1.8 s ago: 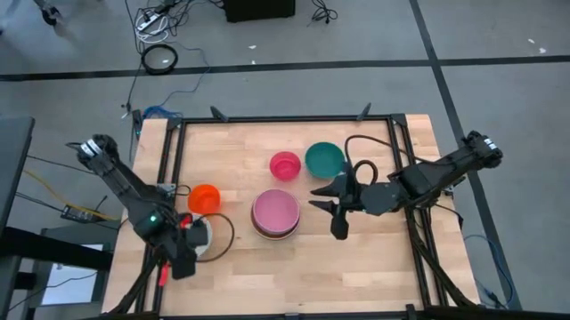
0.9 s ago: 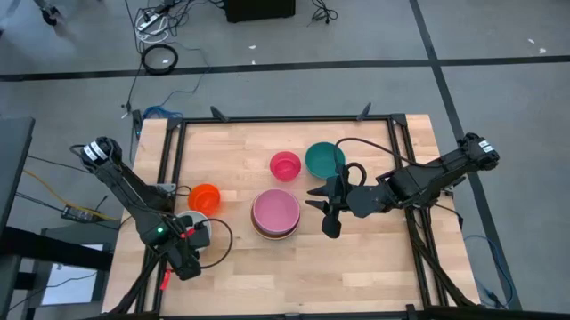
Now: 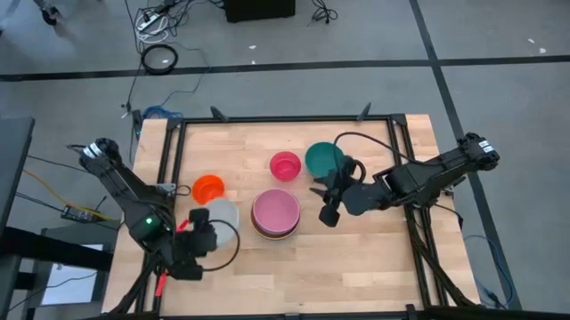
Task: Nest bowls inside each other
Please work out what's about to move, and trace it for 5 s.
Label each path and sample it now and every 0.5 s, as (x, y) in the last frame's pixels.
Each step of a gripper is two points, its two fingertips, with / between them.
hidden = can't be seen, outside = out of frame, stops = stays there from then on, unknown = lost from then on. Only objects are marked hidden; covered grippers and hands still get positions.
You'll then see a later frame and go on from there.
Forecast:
white bowl: (216, 222) (259, 190) (273, 206) (273, 210) stops
teal bowl: (325, 161) (325, 161) (325, 161) (325, 161) (325, 161) (325, 161) (325, 161) (323, 160) (321, 159) (315, 160) (299, 171)
robot's left gripper: (217, 247)/(217, 247) (256, 213)/(256, 214) (266, 228)/(266, 228) (267, 225)/(266, 231) (269, 224)/(267, 232) (273, 235)/(271, 242) (265, 231)/(263, 239) (248, 190)/(247, 199) (242, 183)/(242, 191) (237, 181)/(237, 189) (217, 173)/(219, 181)
robot's right gripper: (311, 189)/(314, 182) (321, 178)/(325, 172) (321, 177)/(325, 171) (322, 176)/(325, 170) (327, 174)/(331, 169) (328, 171)/(332, 167) (328, 168)/(333, 164) (317, 174)/(323, 168) (314, 176)/(320, 168) (318, 171)/(318, 171) (284, 204)/(284, 204)

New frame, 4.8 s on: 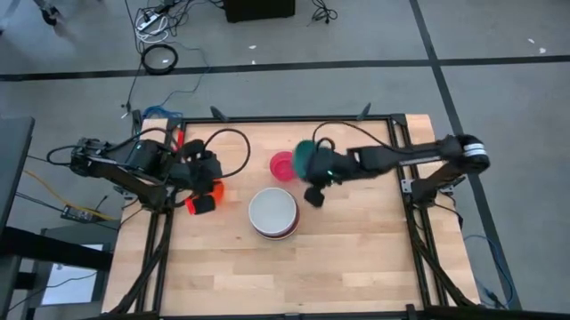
teal bowl: (310, 161) (284, 185) (273, 201) (272, 209) stops
robot's left gripper: (219, 174)/(220, 182) (215, 172)/(217, 180) (205, 176)/(207, 184) (213, 197)/(215, 204) (216, 198)/(218, 205) (216, 198)/(217, 205) (207, 195)/(208, 202) (206, 203)/(206, 210) (205, 204)/(205, 211) (209, 201)/(210, 207) (208, 202)/(210, 208)
robot's right gripper: (301, 181)/(301, 181) (274, 218)/(274, 218) (277, 226)/(277, 220) (277, 217)/(278, 208) (274, 223)/(275, 216) (277, 226)/(278, 220) (297, 202)/(298, 196) (308, 200)/(309, 193) stops

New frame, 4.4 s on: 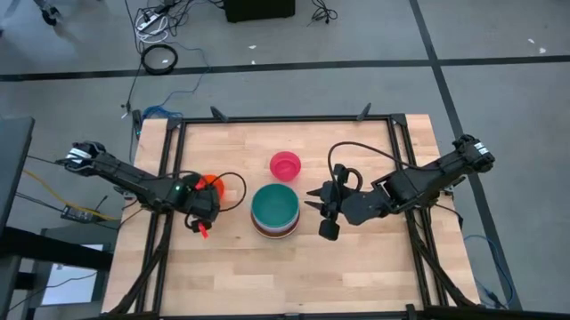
orange bowl: (208, 190) (207, 191) (207, 193) (227, 184) (255, 188) (270, 202) (275, 205) stops
robot's left gripper: (206, 200)/(208, 207) (208, 202)/(210, 208) (214, 208)/(214, 209) (223, 199)/(223, 199) (260, 209)/(260, 209) (271, 221)/(271, 221) (274, 218)/(273, 223) (267, 200)/(267, 207) (261, 178)/(262, 185) (258, 171)/(259, 177) (258, 171)/(260, 177)
robot's right gripper: (306, 202)/(308, 195) (306, 202)/(308, 195) (306, 202)/(308, 195) (309, 194)/(311, 187) (314, 185)/(317, 179) (314, 184)/(317, 178) (314, 178)/(317, 173) (313, 151)/(319, 145) (302, 150)/(308, 145) (293, 164)/(299, 160) (293, 166)/(300, 162)

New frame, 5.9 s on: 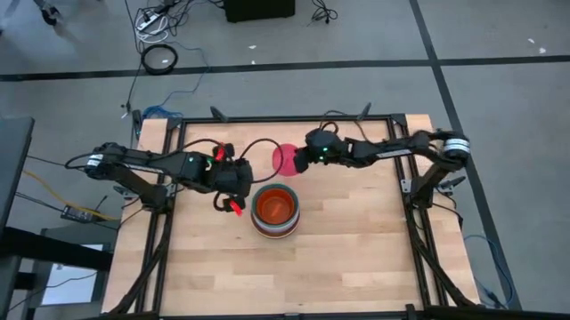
small pinkish-red bowl: (288, 160) (286, 183) (279, 199) (273, 205) (273, 207) (273, 209) (273, 211) stops
robot's left gripper: (243, 172)/(244, 178) (238, 176)/(239, 182) (237, 172)/(238, 178) (235, 173)/(236, 179) (235, 171)/(236, 178) (235, 170)/(237, 177) (235, 170)/(237, 177) (235, 170)/(237, 177) (235, 170)/(237, 176) (237, 159)/(238, 166) (195, 146)/(195, 154)
robot's right gripper: (294, 152)/(294, 152) (292, 172)/(292, 172) (280, 187)/(280, 187) (275, 191)/(276, 189) (276, 195)/(277, 192) (276, 198)/(277, 194) (276, 206)/(277, 202) (275, 206)/(275, 202) (274, 209)/(275, 199) (288, 210)/(282, 197) (378, 163)/(373, 147)

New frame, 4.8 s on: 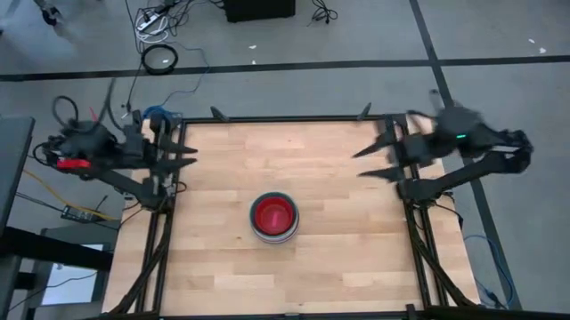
robot's left gripper: (200, 152)/(199, 160) (197, 145)/(198, 152) (196, 134)/(198, 140) (201, 144)/(203, 150) (196, 148)/(197, 154) (199, 151)/(200, 157) (205, 154)/(206, 159) (194, 151)/(195, 156) stops
robot's right gripper: (357, 174)/(352, 158) (357, 156)/(354, 140) (338, 136)/(334, 123) (347, 151)/(343, 136) (362, 163)/(358, 150) (357, 172)/(355, 161) (354, 177)/(351, 166) (383, 172)/(379, 160) (396, 178)/(390, 166) (375, 174)/(370, 162) (385, 177)/(378, 165)

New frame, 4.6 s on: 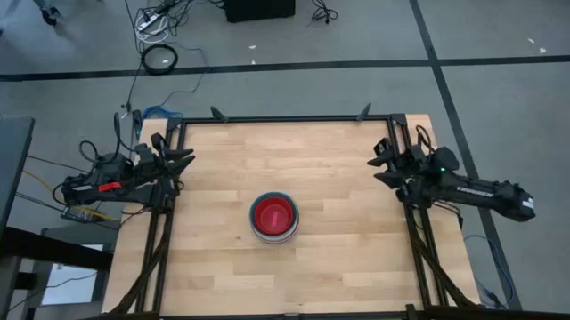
robot's left gripper: (194, 151)/(195, 156) (195, 152)/(196, 158) (195, 152)/(196, 157) (195, 151)/(196, 157) (195, 151)/(196, 157) (194, 151)/(196, 156) (194, 150)/(196, 155) (193, 148)/(195, 153) (195, 148)/(197, 153) (211, 161)/(213, 166) (221, 173)/(222, 179)
robot's right gripper: (374, 174)/(368, 163) (392, 176)/(386, 164) (398, 169)/(390, 158) (386, 168)/(378, 158) (359, 150)/(355, 141) (344, 164)/(341, 155) (346, 179)/(343, 169) (365, 181)/(362, 171) (369, 181)/(366, 171) (360, 186)/(359, 176) (356, 188)/(355, 178)

